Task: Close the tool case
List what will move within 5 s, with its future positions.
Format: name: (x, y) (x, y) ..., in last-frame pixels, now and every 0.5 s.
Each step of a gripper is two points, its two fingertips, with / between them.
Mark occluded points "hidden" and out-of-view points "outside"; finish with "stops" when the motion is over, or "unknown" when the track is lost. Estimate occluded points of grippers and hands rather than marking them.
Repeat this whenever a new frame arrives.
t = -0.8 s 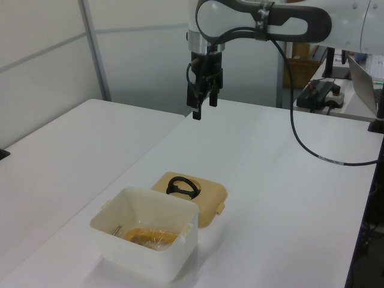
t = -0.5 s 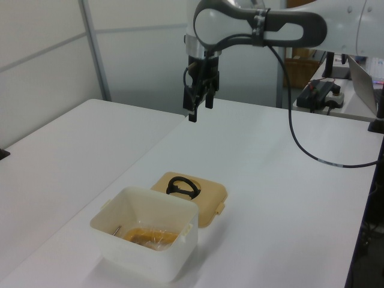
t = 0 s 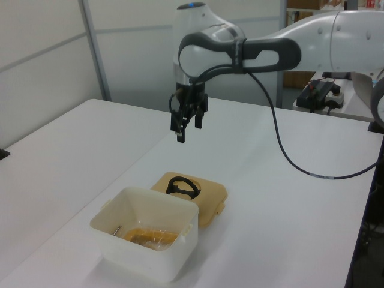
tan lid with black handle: (186, 199) (186, 199) (186, 199) (186, 199) (185, 200) (182, 192) (186, 170) (182, 166) (169, 180) (157, 195) (148, 210)
gripper: (198, 129)/(182, 142) (188, 154)/(172, 169) (188, 170)/(173, 185) (189, 180)/(178, 192) (183, 185)/(179, 188) (182, 174)/(180, 176) (189, 146)/(187, 147) (182, 146)/(180, 147) (167, 161)/(164, 162) (155, 173)/(153, 175) (146, 187)/(144, 189)

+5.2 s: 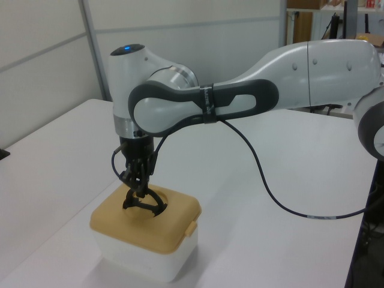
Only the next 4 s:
gripper: (143, 194)/(141, 196) (138, 197)/(136, 199) (138, 195)/(133, 200) (145, 187)/(129, 202) (169, 162)/(150, 181) (195, 130)/(178, 148) (213, 116)/(199, 133) (221, 108)/(206, 124) (224, 107)/(209, 122)

